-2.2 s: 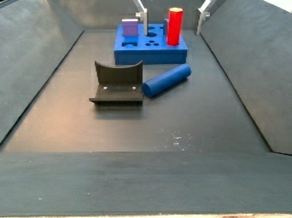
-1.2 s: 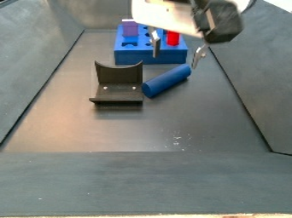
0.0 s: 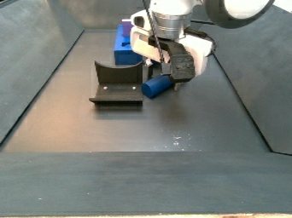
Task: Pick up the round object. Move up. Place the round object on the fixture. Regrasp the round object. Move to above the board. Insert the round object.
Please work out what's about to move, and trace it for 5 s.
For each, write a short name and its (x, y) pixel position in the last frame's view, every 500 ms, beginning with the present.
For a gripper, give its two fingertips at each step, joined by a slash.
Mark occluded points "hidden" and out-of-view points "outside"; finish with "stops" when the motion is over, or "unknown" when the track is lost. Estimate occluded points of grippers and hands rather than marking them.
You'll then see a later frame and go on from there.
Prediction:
blue cylinder: (167, 81) (166, 80) (166, 79) (167, 75) (166, 62) (166, 48) (166, 27) (164, 7) (151, 4) (138, 2) (125, 3)
gripper: (151, 77)/(175, 88) (158, 80)/(169, 85) (158, 78)/(169, 83) (159, 77)/(170, 82) (160, 62)/(172, 67) (160, 49)/(173, 53) (162, 30)/(175, 34) (156, 11)/(171, 15) (140, 0)/(155, 3) outside (113, 1)/(129, 2)

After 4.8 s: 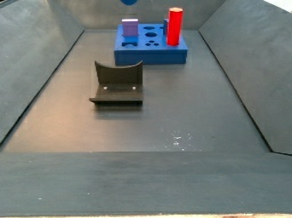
blue cylinder: (130, 0) (118, 6) (117, 24) (118, 42) (118, 60) (117, 66) stops
gripper: outside (110, 13)/(126, 14) (108, 19)/(126, 20) (110, 36)/(127, 36) (111, 66)/(125, 66) (110, 71)/(125, 71) (99, 65)/(132, 65) (94, 39)/(130, 38) (91, 13)/(129, 11) outside outside

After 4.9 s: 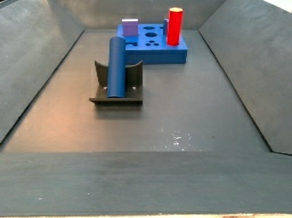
blue cylinder: (117, 67) (117, 67) (117, 67) (117, 67) (117, 67) (117, 67) (117, 67) (120, 64) (125, 59) (136, 32) (146, 7)
gripper: outside outside outside outside outside (96, 4)/(134, 1) (101, 34)/(136, 31) (103, 55)/(135, 53) (118, 45)/(133, 43) (128, 19)/(144, 18) outside

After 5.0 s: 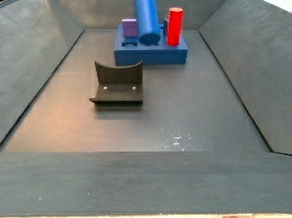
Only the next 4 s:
blue cylinder: (146, 7) (156, 1) hidden hidden hidden hidden (149, 1) (150, 8) (151, 15)

